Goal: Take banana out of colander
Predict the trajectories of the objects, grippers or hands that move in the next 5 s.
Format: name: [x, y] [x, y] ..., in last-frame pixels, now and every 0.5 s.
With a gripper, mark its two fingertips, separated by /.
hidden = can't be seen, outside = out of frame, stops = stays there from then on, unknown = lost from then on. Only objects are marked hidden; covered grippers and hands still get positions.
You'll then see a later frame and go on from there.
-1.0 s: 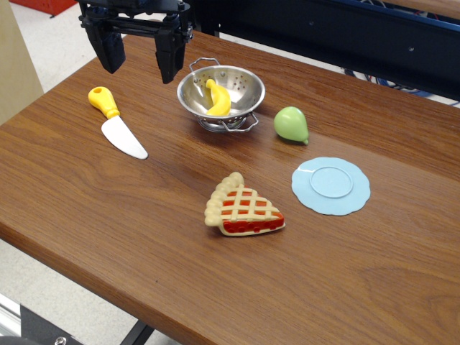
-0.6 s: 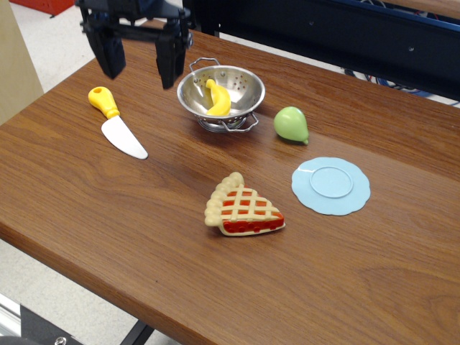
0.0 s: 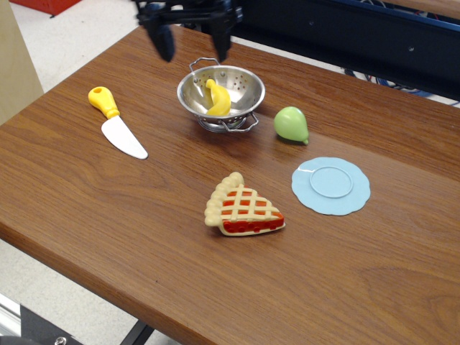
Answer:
yellow toy banana: [219, 100] [219, 100] [219, 100] [219, 100] [219, 101] [210, 63] [190, 68] [150, 108] [100, 146] [86, 167] [85, 173]
black robot gripper: [167, 60]/[222, 60] [191, 67]/[243, 72] [194, 86]/[244, 95] [196, 107]/[241, 112] [209, 109]/[235, 114] [201, 70]/[230, 73] [181, 74]/[212, 78] [144, 113]/[173, 120] [96, 149]/[122, 159] [80, 163]/[117, 175] [76, 157]/[129, 173]

